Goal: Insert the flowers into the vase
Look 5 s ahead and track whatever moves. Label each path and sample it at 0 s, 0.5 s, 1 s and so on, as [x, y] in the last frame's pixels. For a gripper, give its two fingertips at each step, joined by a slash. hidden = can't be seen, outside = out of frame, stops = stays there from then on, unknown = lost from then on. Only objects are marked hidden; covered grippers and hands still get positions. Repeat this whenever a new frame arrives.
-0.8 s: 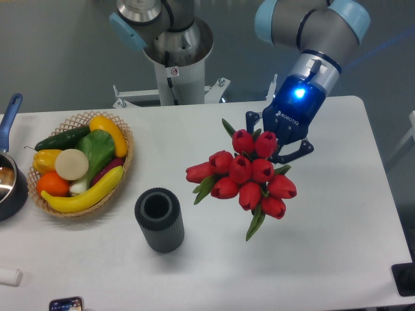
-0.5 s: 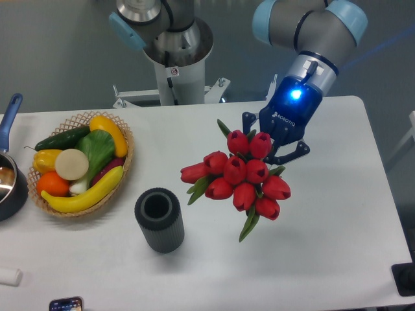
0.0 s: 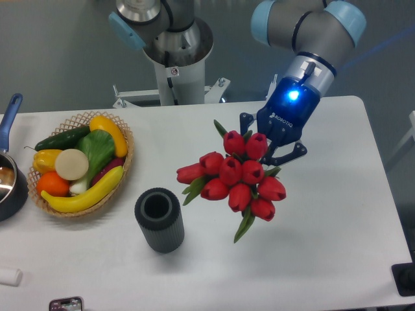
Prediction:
red tulip bouquet: [233, 176] [178, 178] [157, 153] [136, 140] [131, 154] [132, 169] [136, 186] [138, 193] [139, 195] [139, 198] [138, 201]
smartphone: [66, 306] [53, 310] [59, 309] [65, 309] stops
gripper: [251, 180]/[243, 175] [207, 188]/[200, 183] [177, 169]/[170, 162] [154, 172]/[148, 165] [145, 183]/[140, 175] [147, 188]/[142, 181] [148, 201]/[143, 194] [147, 207]/[142, 200] [147, 207]/[142, 200] [149, 210]/[144, 203] [150, 212]/[145, 204]

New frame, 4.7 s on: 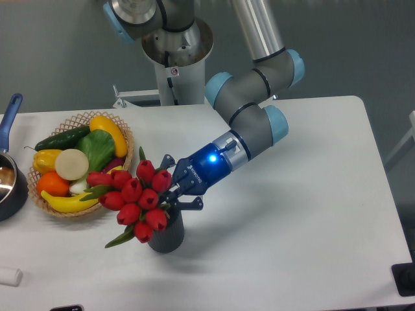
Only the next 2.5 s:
red tulip bouquet: [138, 200] [138, 202] [137, 205] stops
gripper: [149, 210]/[144, 202] [151, 213]/[145, 204] [159, 220]/[145, 199] [172, 218]/[148, 184] [202, 199]/[174, 171] [271, 165]/[235, 148]

